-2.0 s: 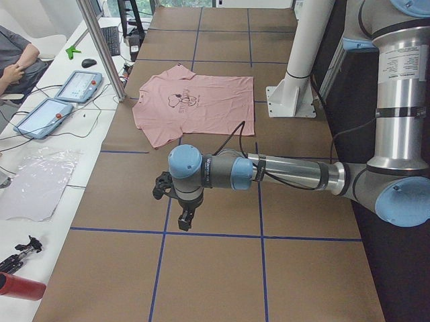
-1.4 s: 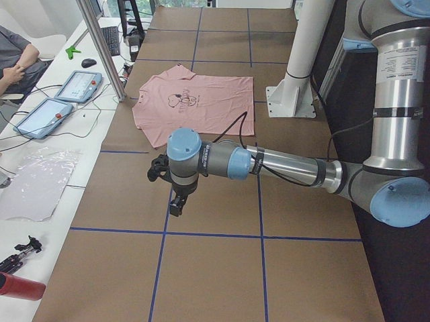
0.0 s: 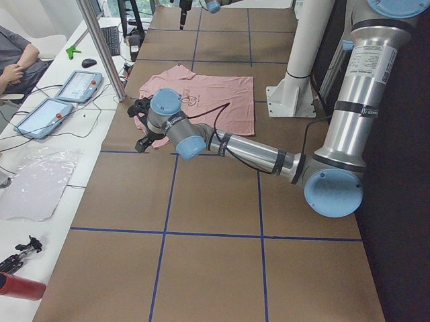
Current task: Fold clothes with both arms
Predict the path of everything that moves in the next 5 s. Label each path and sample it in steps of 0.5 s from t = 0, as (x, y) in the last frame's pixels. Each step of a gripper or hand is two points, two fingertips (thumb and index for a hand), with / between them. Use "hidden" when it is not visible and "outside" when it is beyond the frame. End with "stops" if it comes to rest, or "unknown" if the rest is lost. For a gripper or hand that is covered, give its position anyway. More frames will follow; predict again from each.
human hand on the left: (18, 65)/(24, 70) (17, 64)/(23, 69) (16, 64)/(22, 68) (17, 64)/(20, 68) (21, 67)/(25, 71) (25, 70)/(30, 74) (31, 71)/(35, 74) (38, 70)/(41, 73) (44, 69)/(47, 72) stops
human hand on the right: (15, 68)/(15, 78) (15, 68)/(16, 77) (15, 64)/(16, 72) (17, 52)/(15, 58) (14, 55)/(12, 60) (12, 59)/(8, 65) (17, 63)/(13, 68) (28, 65)/(25, 70) (39, 68)/(36, 72) stops
robot's right gripper: (181, 29)/(181, 24) (175, 51)/(176, 47) (177, 63)/(178, 58) (177, 66)/(178, 61) (178, 67)/(178, 63) (178, 67)/(179, 64) (178, 66)/(178, 66) (174, 65)/(174, 65) (171, 71)/(171, 71) (171, 79)/(172, 77) (166, 72)/(169, 64)

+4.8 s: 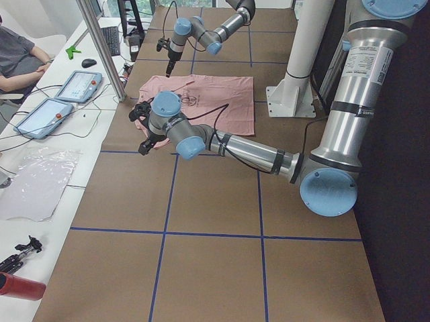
robot's left gripper: (145, 152)/(161, 138) (147, 148)/(156, 134) (149, 148)/(153, 138) (152, 149)/(155, 141) (153, 150)/(155, 143) (154, 148)/(155, 144) (156, 145)/(156, 145) (156, 137)/(156, 137) (157, 116)/(157, 115) (163, 108)/(163, 108) (166, 104)/(167, 99)
robot's right gripper: (168, 78)/(171, 70) (169, 54)/(169, 47) (178, 40)/(177, 34) (179, 39)/(178, 33) (179, 39)/(178, 33) (179, 39)/(178, 33) (179, 39)/(178, 33) (179, 39)/(178, 33) (179, 39)/(178, 34) (179, 40)/(178, 34) (181, 42)/(181, 36)

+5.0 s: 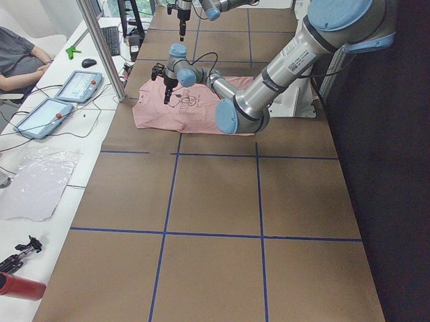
robot's left gripper: (165, 104)/(166, 99) (178, 104)/(181, 91) (207, 106)/(209, 92) (234, 117)/(232, 104) (246, 129)/(244, 121) (251, 136)/(248, 129) (252, 136)/(250, 130) (252, 134)/(251, 133) stops
robot's right gripper: (181, 41)/(180, 36) (195, 55)/(195, 49) (223, 61)/(225, 56) (237, 68)/(240, 63) (241, 71)/(245, 66) (242, 71)/(245, 67) (242, 71)/(245, 67) (243, 72)/(246, 67) (245, 74)/(249, 68) (249, 77)/(253, 73) (250, 80)/(254, 75)

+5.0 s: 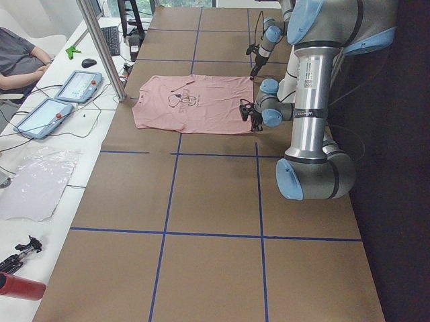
pink printed T-shirt: (195, 105) (195, 105) (195, 105) (195, 105) (200, 104) (209, 103) (217, 102) (218, 107) (213, 109) (209, 111) (206, 112)
robot's left gripper: (252, 131)/(252, 130) (252, 131)/(252, 130) (252, 131)/(252, 130) (252, 131)/(252, 130) (253, 128)/(253, 128) (259, 111)/(259, 111) (272, 73)/(272, 73) (261, 81)/(261, 81) (236, 93)/(236, 93) (202, 111)/(202, 110) (177, 137)/(177, 135)
robot's right gripper: (250, 80)/(254, 75) (249, 79)/(252, 76) (249, 80)/(251, 78) (249, 79)/(249, 79) (247, 73)/(247, 73) (248, 62)/(248, 62) (256, 40)/(256, 40) (247, 40)/(247, 40) (218, 57)/(218, 57) (193, 67)/(193, 67) (177, 80)/(178, 79)

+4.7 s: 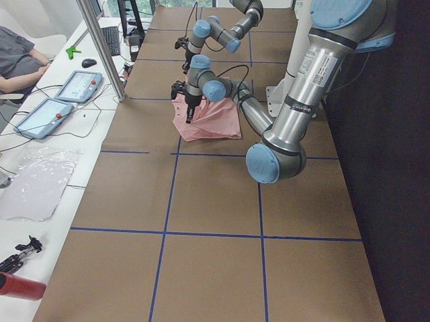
pink printed T-shirt: (207, 112) (206, 112) (205, 113) (204, 113) (204, 113) (203, 113) (201, 114) (200, 114) (194, 118) (186, 123) (177, 127)
human hand on the left: (46, 67)/(49, 68) (45, 64)/(49, 66) (44, 60)/(49, 64) (39, 57)/(43, 61) (32, 55)/(35, 58) (28, 55)/(31, 57) (29, 56)/(31, 59) stops
human hand on the right: (44, 66)/(42, 71) (25, 65)/(24, 71) (6, 63)/(7, 72) outside outside outside outside outside outside outside outside
robot's left gripper: (189, 121)/(189, 121) (174, 139)/(176, 133) (181, 133)/(187, 121) (210, 134)/(211, 121) (226, 137)/(226, 128) (232, 139)/(232, 130) (234, 137)/(234, 134) (230, 137)/(230, 136) (199, 143)/(199, 143) (153, 152)/(153, 152) (131, 154)/(133, 152)
robot's right gripper: (186, 73)/(186, 73) (173, 81)/(176, 77) (174, 74)/(178, 66) (181, 67)/(184, 59) stops

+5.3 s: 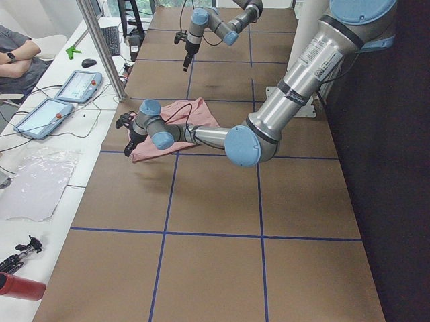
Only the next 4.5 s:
pink printed T-shirt: (172, 129) (172, 129) (172, 129) (173, 129) (173, 129) (173, 129) (175, 129) (181, 124) (193, 116) (205, 108)
robot's left gripper: (127, 155)/(133, 148) (127, 152)/(137, 140) (127, 150)/(138, 138) (128, 152)/(138, 140) (128, 152)/(139, 140) (128, 152)/(139, 140) (129, 151)/(140, 139) (133, 151)/(144, 139) stops
robot's right gripper: (185, 72)/(189, 65) (185, 89)/(191, 83) (187, 100)/(193, 95) (193, 104)/(198, 99) (197, 106)/(201, 100) (199, 106)/(203, 101) (200, 104)/(201, 104) (199, 98)/(200, 97) (216, 85)/(216, 85) (236, 88)/(237, 87)

